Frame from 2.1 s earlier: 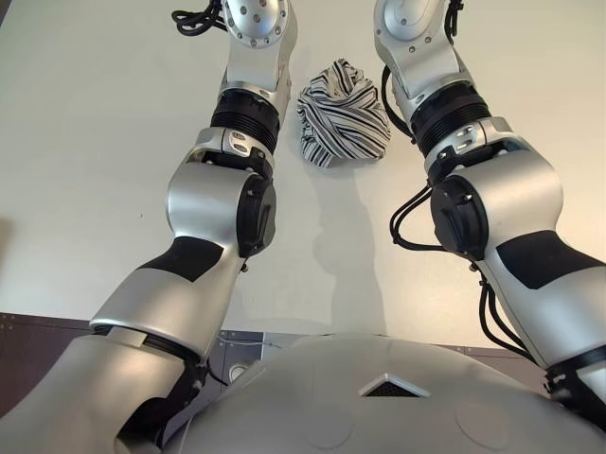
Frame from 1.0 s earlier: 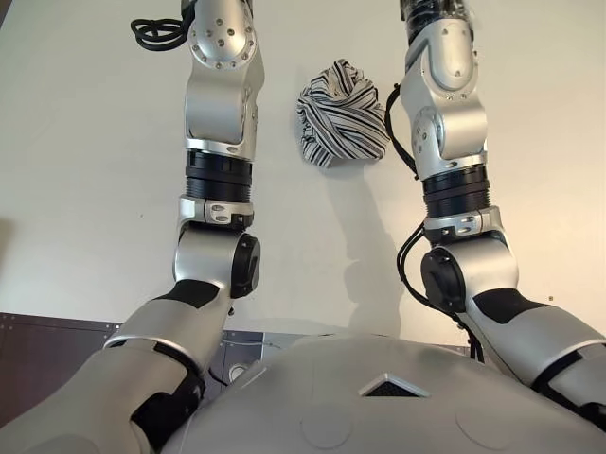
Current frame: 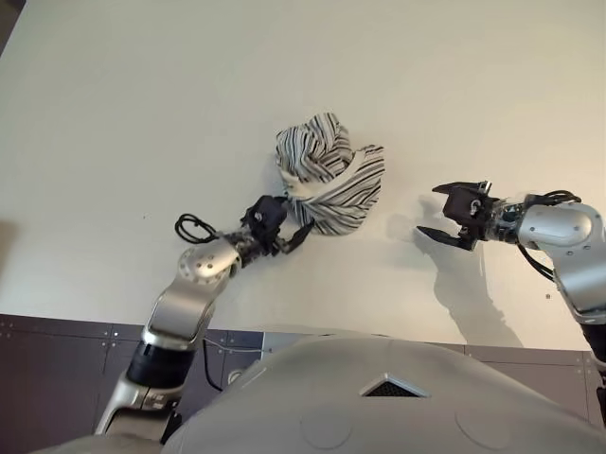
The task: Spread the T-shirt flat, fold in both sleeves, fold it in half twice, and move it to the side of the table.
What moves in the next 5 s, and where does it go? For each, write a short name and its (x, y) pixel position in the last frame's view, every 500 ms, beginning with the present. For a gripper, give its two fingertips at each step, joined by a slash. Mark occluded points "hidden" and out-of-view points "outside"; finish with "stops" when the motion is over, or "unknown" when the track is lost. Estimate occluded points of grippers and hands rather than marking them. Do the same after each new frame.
striped T-shirt: (329, 176) (330, 201) (312, 225) (372, 237) (381, 194) (390, 151) (396, 123) (402, 125) (404, 127) (393, 136) (381, 146)
left gripper: (288, 197)/(314, 221) (284, 89)/(317, 122) (252, 202)/(273, 234) (275, 259)/(298, 290) (275, 224)/(298, 256) (275, 188)/(298, 221) (281, 133)/(310, 169) (281, 111)/(308, 150) (311, 131)/(334, 162) (284, 128)/(312, 161) (257, 124)/(290, 161)
right gripper: (416, 227)/(432, 190) (367, 201)/(375, 165) (378, 211)/(387, 170) (427, 146)/(461, 104) (444, 126)/(473, 98) (460, 105)/(484, 91) (373, 88)/(409, 66) (344, 148)/(360, 101) (354, 164)/(364, 119) (399, 155)/(417, 110) (444, 146)/(469, 101)

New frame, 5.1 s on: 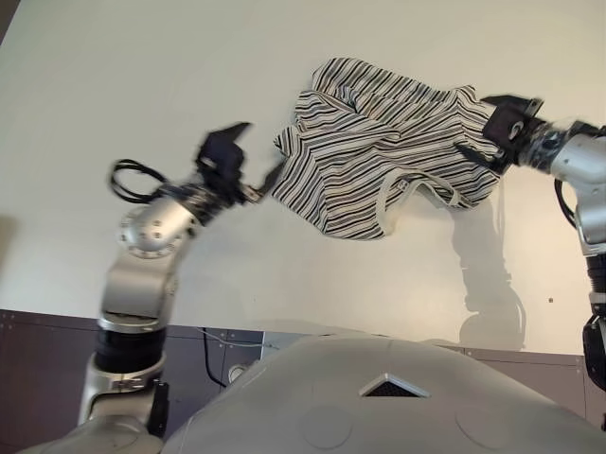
striped T-shirt: (379, 148) (368, 153) (356, 159) (347, 162) (344, 156) (342, 149) (345, 96) (348, 42) (356, 55) (368, 160) (369, 222)
left gripper: (252, 123)/(286, 161) (251, 147)/(275, 186) (250, 172)/(265, 211) (249, 190)/(256, 227) (251, 186)/(256, 209) (253, 183)/(256, 191) outside outside outside (264, 209)/(267, 224) (259, 261)/(264, 285)
right gripper: (454, 144)/(480, 99) (453, 167)/(469, 124) (452, 190)/(458, 149) (451, 204)/(449, 167) (448, 184)/(447, 160) (444, 164)/(444, 153) outside outside outside (490, 189)/(493, 172) (461, 312)/(455, 285)

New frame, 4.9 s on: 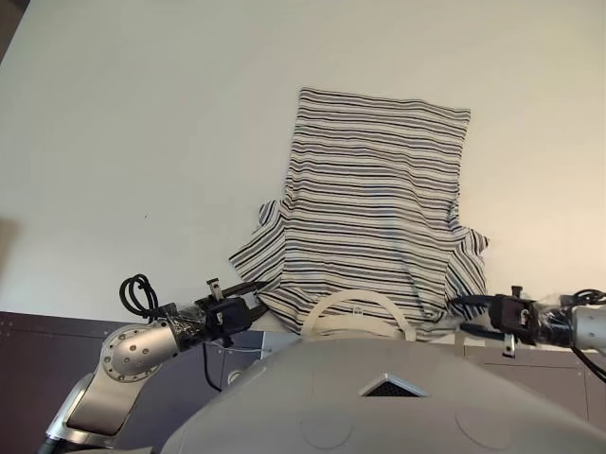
striped T-shirt: (368, 222) (370, 222) (362, 196) (366, 195) (369, 185) (369, 183) (367, 185) stops
left gripper: (267, 283)/(268, 306) (229, 172)/(248, 197) (253, 186)/(268, 210) (261, 191)/(277, 211) (265, 175)/(282, 196) (258, 160)/(277, 182) (243, 148)/(265, 169) (227, 136)/(253, 156) (225, 209)/(229, 231) (234, 209)/(234, 232) (230, 205)/(230, 222)
right gripper: (459, 326)/(450, 301) (469, 255)/(478, 224) (467, 201)/(476, 169) (460, 169)/(472, 147) (444, 109)/(462, 91) (460, 104)/(488, 74) (477, 114)/(506, 83) (493, 124)/(525, 93) (509, 77)/(555, 58) (499, 77)/(545, 61) (494, 85)/(540, 71)

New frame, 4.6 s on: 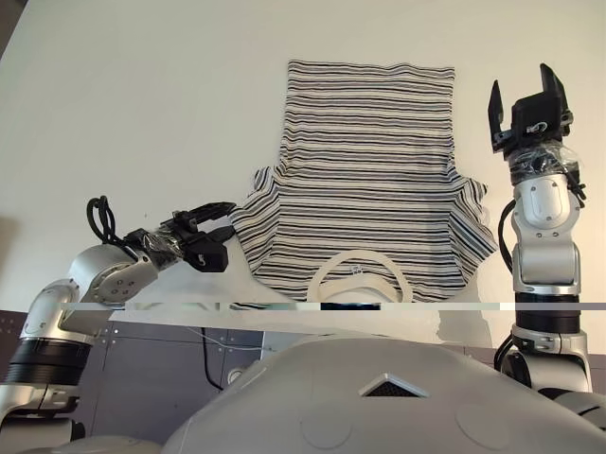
left gripper: (237, 205)/(237, 228) (228, 205)/(228, 220) (229, 201)/(230, 210) (274, 198)/(274, 208) (311, 215)/(311, 226) (273, 206)/(285, 218) (135, 158)/(166, 153) (144, 159)/(173, 153) (154, 166)/(181, 162) (160, 170)/(186, 166) (166, 173)/(191, 169)
right gripper: (496, 79)/(542, 63) (494, 87)/(539, 72) (492, 93)/(536, 80) (488, 93)/(531, 78) (486, 89)/(527, 69) (498, 109)/(535, 86) (510, 226)/(524, 197) (485, 251)/(490, 220) (488, 241)/(498, 210) (487, 244)/(496, 214) (485, 247)/(493, 219)

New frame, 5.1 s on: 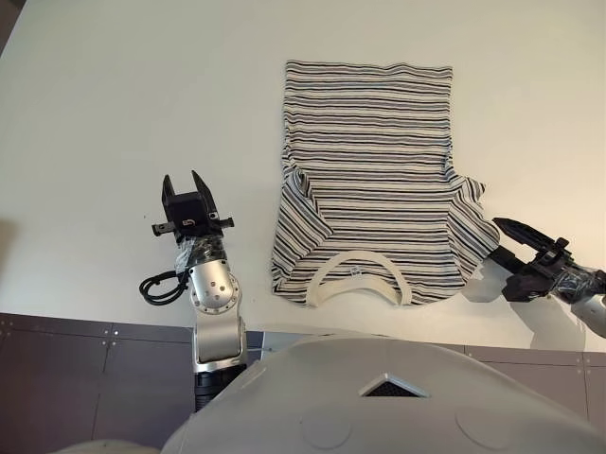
striped T-shirt: (374, 185) (374, 185) (374, 185) (368, 185) (365, 184) (365, 184) (365, 184) (365, 184) (365, 184) (358, 192) (357, 184)
left gripper: (167, 174)/(192, 170) (168, 179)/(193, 174) (169, 182)/(194, 177) (171, 172)/(198, 169) (181, 163)/(207, 166) (255, 235)/(261, 265) (268, 242)/(270, 270) (282, 250)/(278, 276) (295, 258)/(287, 281) (284, 278)/(282, 287) (276, 218)/(275, 227)
right gripper: (485, 248)/(492, 219) (485, 252)/(496, 222) (502, 236)/(499, 224) (461, 228)/(458, 218) (419, 226)/(424, 218) (465, 273)/(471, 243) (454, 274)/(456, 251) (443, 275)/(442, 259) (432, 276)/(427, 268) (431, 282)/(426, 274) (443, 212)/(442, 203)

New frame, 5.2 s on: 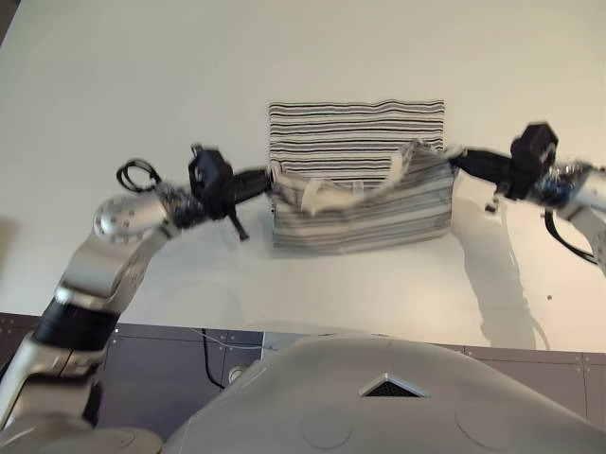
striped T-shirt: (359, 175) (360, 151) (354, 141) (351, 136) (350, 162) (344, 197) (341, 208) (359, 182) stops
left gripper: (274, 171)/(274, 182) (278, 95)/(279, 103) (268, 86)/(271, 93) (230, 92)/(235, 96) (206, 122)/(212, 124) (198, 133)/(204, 133) (184, 103)/(191, 101) (208, 117)/(216, 120) (269, 217)/(274, 235) (292, 221)/(290, 242) (308, 233)/(302, 247)
right gripper: (450, 162)/(452, 152) (442, 101)/(445, 94) (429, 86)/(442, 78) (428, 91)/(438, 83) (427, 167)/(429, 154) (399, 226)/(400, 207) (351, 203)/(356, 183) (372, 189)/(378, 176) (431, 226)/(433, 199) (420, 251)/(416, 227) (413, 265)/(407, 252)

